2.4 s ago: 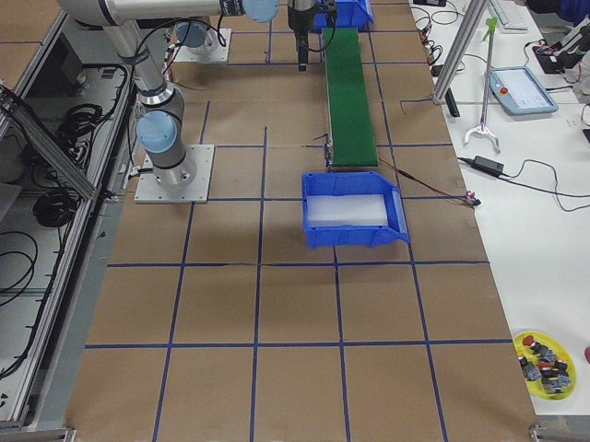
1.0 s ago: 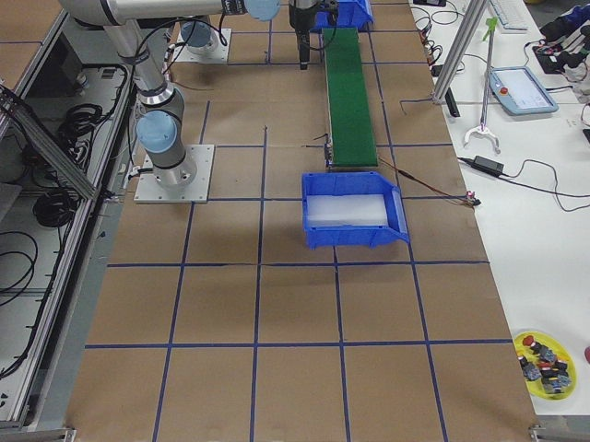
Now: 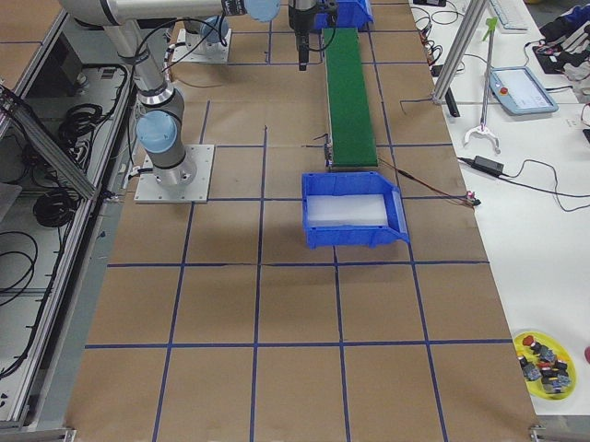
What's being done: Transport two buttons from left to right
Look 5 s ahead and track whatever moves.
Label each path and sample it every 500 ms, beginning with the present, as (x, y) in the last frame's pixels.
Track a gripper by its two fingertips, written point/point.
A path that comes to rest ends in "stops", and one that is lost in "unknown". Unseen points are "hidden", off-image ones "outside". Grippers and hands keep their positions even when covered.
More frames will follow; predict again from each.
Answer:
robot's left gripper: outside outside outside/(326, 1) (322, 1)/(323, 10) (322, 7)/(323, 15) (323, 9)/(324, 14) (325, 1)/(326, 4) outside outside (341, 10)/(343, 14) (342, 31)/(343, 36)

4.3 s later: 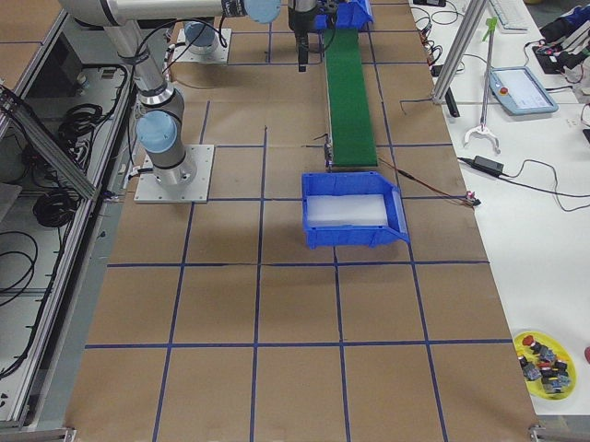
yellow-capped push button: hidden hidden (340, 37) (340, 40) (340, 43) (340, 46) (340, 50) (340, 53) (341, 56) (341, 59) (341, 62)
robot's left gripper: outside/(341, 4) (342, 24)/(344, 29) (339, 36)/(340, 41) (341, 26)/(345, 36) outside/(348, 6) outside outside outside outside/(343, 4) (341, 4)/(342, 13) (340, 8)/(342, 14)

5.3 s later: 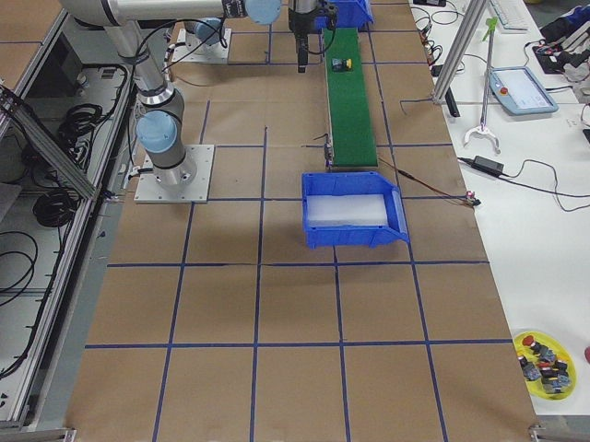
yellow-capped push button: (342, 64) (342, 68) (342, 72) (343, 76) (343, 79) (344, 83) (344, 87) (345, 91) (345, 95) (345, 99) (346, 104)
red-capped push button: hidden hidden hidden hidden hidden hidden (342, 27) (344, 30) (345, 33) (345, 36) (345, 39)
robot's left gripper: (341, 6)/(342, 10) outside outside outside (346, 1)/(347, 6) (340, 17)/(341, 22) (340, 28)/(341, 33) (343, 31)/(345, 36) (343, 31)/(345, 36) (343, 26)/(345, 35) (340, 10)/(343, 21)

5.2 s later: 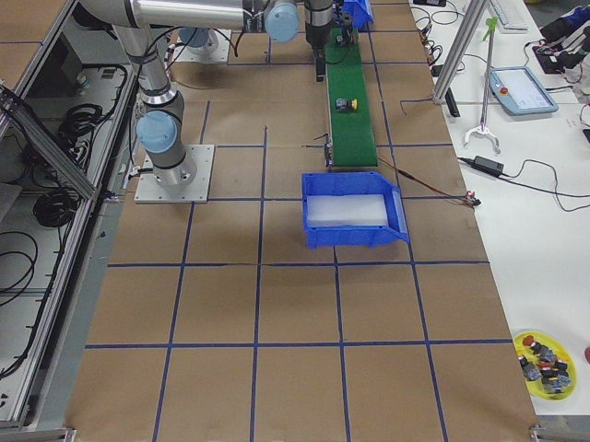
yellow-capped push button: (346, 105) (346, 109) (347, 114) (348, 118) (348, 123) (353, 125) (365, 125) (360, 146) (347, 175) (334, 205) (335, 216)
red-capped push button: (345, 41) hidden hidden hidden hidden hidden hidden hidden hidden (349, 73) (350, 75)
robot's left gripper: (336, 4)/(338, 15) outside stops
robot's right gripper: (318, 63)/(321, 81) (348, 82)/(351, 100) (353, 100)/(354, 119) (351, 107)/(352, 126) (348, 116)/(349, 133) (351, 124)/(352, 132) (367, 119)/(368, 127) (356, 156)/(358, 166) (338, 193)/(340, 204) (329, 206)/(332, 217) (333, 206)/(337, 223)

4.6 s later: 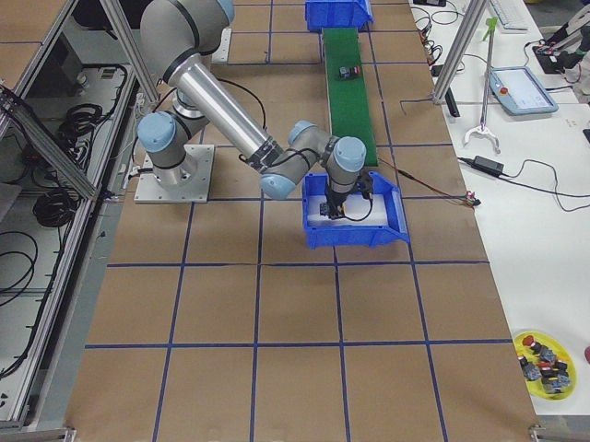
red-capped push button: (349, 73) (350, 76) (351, 80) (351, 83) (352, 87) (352, 91) (353, 95) (353, 99) (354, 102) (355, 106) (355, 110)
robot's right gripper: (329, 207)/(331, 218) (335, 204)/(339, 223) (359, 156)/(365, 179) (372, 97)/(380, 118) (372, 62)/(381, 81) (366, 39)/(374, 57) (363, 40)/(369, 58) (358, 50)/(362, 66) (348, 69)/(351, 86) (351, 80)/(354, 97) (349, 93)/(352, 110)

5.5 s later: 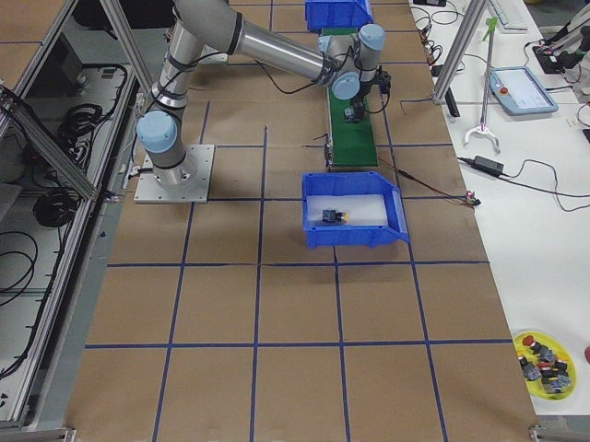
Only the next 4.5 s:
red-capped push button: (356, 114) (358, 115) (361, 116) (369, 138) (381, 170) (383, 196) (373, 211) (365, 217) stops
robot's right gripper: (353, 106)/(355, 123) (353, 114)/(355, 127) (357, 116)/(357, 124) (367, 130)/(368, 140) (381, 169)/(383, 180) (380, 194)/(383, 205) (368, 208)/(370, 219) (362, 212)/(364, 223) (366, 198)/(370, 221) (374, 172)/(378, 194)

